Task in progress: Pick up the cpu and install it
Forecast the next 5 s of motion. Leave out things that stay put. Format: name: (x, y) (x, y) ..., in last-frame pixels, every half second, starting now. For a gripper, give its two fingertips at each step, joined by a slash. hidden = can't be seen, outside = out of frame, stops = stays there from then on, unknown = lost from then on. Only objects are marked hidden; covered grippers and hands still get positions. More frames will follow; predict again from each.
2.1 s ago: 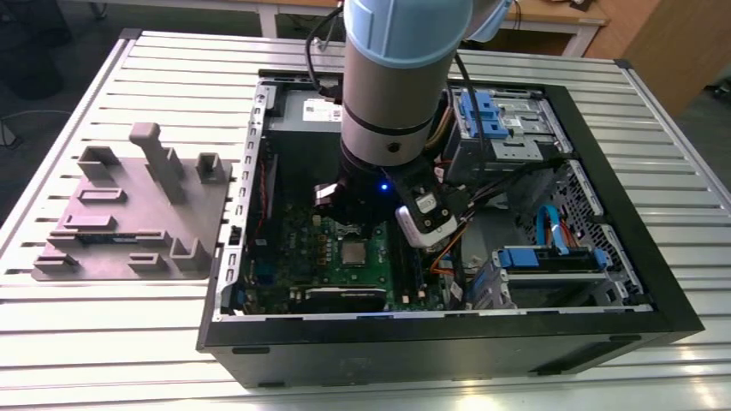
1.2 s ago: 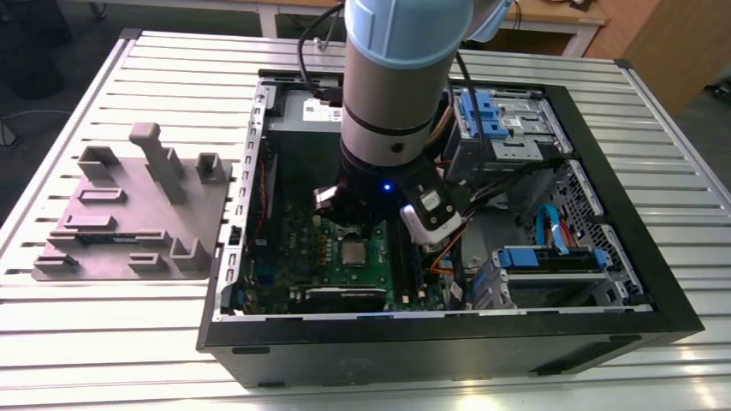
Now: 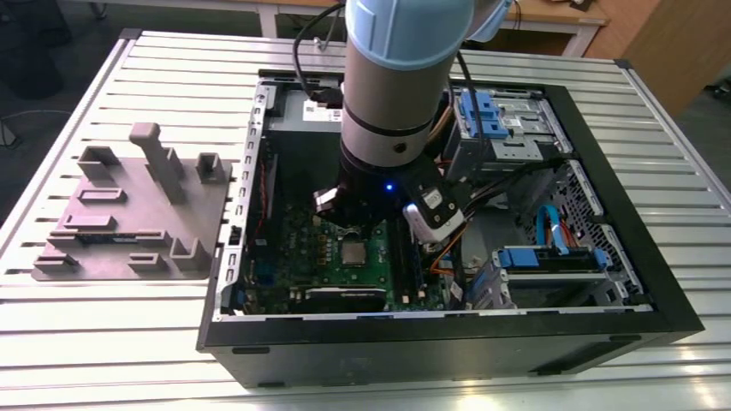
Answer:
gripper: (366, 232)/(366, 232) (365, 232)/(365, 232) (366, 231)/(366, 231) (369, 227)/(369, 227) (372, 218)/(371, 219) (370, 220)/(370, 220) (373, 215)/(373, 215) (376, 208)/(376, 208) stops

